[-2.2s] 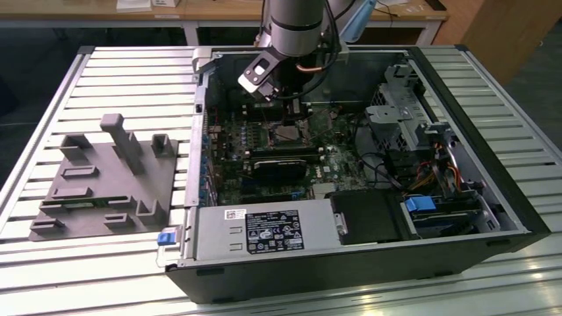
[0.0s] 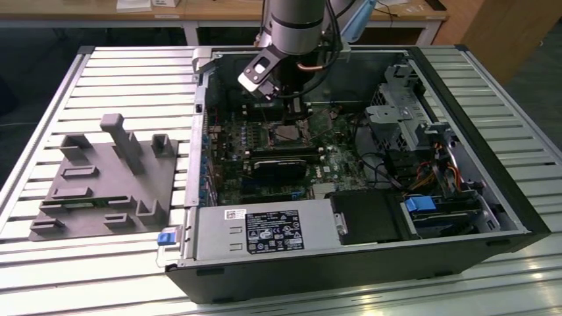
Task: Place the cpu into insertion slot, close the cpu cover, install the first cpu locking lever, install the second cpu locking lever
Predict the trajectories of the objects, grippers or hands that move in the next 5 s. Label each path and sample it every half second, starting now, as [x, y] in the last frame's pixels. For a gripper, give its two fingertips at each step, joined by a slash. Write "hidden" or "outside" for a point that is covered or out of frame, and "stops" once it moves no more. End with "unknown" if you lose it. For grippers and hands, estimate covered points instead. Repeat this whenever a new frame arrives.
gripper: [289, 130]/[289, 129] [290, 129]/[290, 128] [291, 128]/[291, 128] [294, 127]/[294, 127] [294, 124]/[294, 124] [296, 123]/[295, 123] [298, 123]/[298, 123] [301, 123]/[301, 123] [301, 122]/[301, 122] stops

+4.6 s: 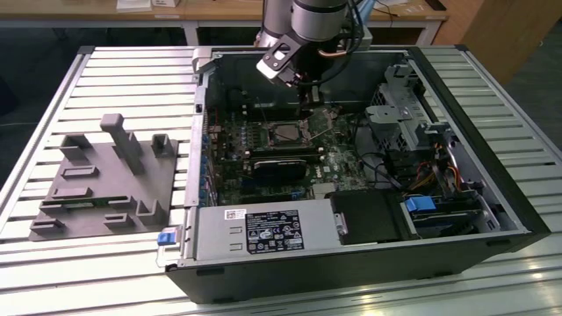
gripper: [303, 121]/[303, 121] [306, 121]/[306, 121] [307, 121]/[307, 121] [308, 121]/[308, 121] [311, 121]/[311, 121] [313, 121]/[313, 121] [314, 121]/[314, 121] [316, 121]/[316, 121] stops

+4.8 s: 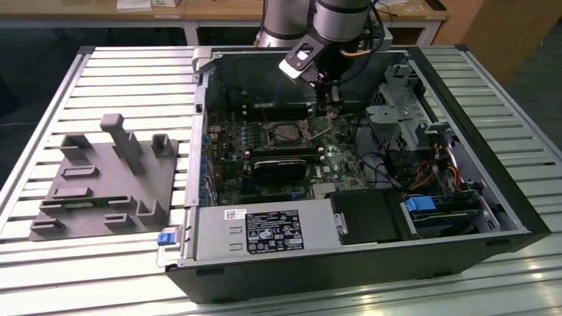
gripper: [319, 121]/[319, 120] [321, 120]/[321, 120] [322, 120]/[322, 120] [325, 121]/[325, 120] [328, 120]/[328, 120] [329, 120]/[329, 120] [331, 120]/[331, 120] [335, 120]/[335, 120] stops

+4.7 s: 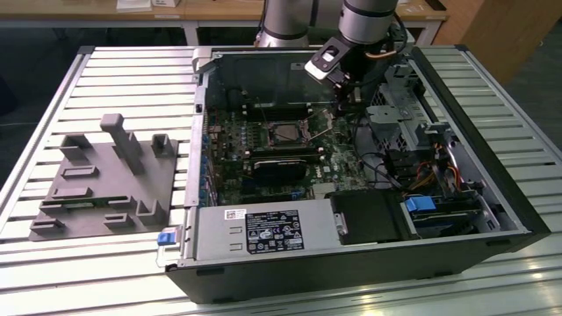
gripper: [338, 120]/[338, 120] [339, 121]/[339, 121] [339, 121]/[339, 121] [339, 123]/[339, 122] [337, 123]/[337, 123] [333, 123]/[333, 123] [330, 123]/[330, 123] [326, 124]/[326, 123] stops

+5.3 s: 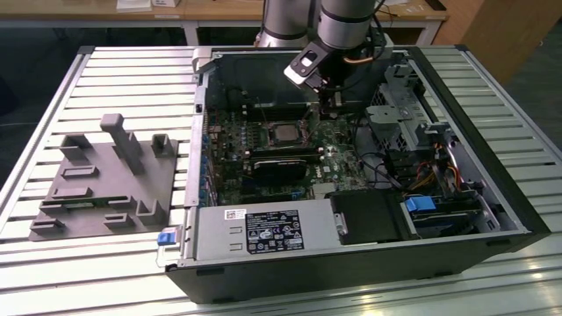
gripper: [322, 124]/[322, 124] [320, 124]/[320, 124] [318, 124]/[318, 124] [317, 124]/[317, 124] [315, 124]/[315, 124] [313, 125]/[313, 124] [311, 125]/[310, 124] [308, 125]/[308, 125] [306, 125]/[306, 125] stops

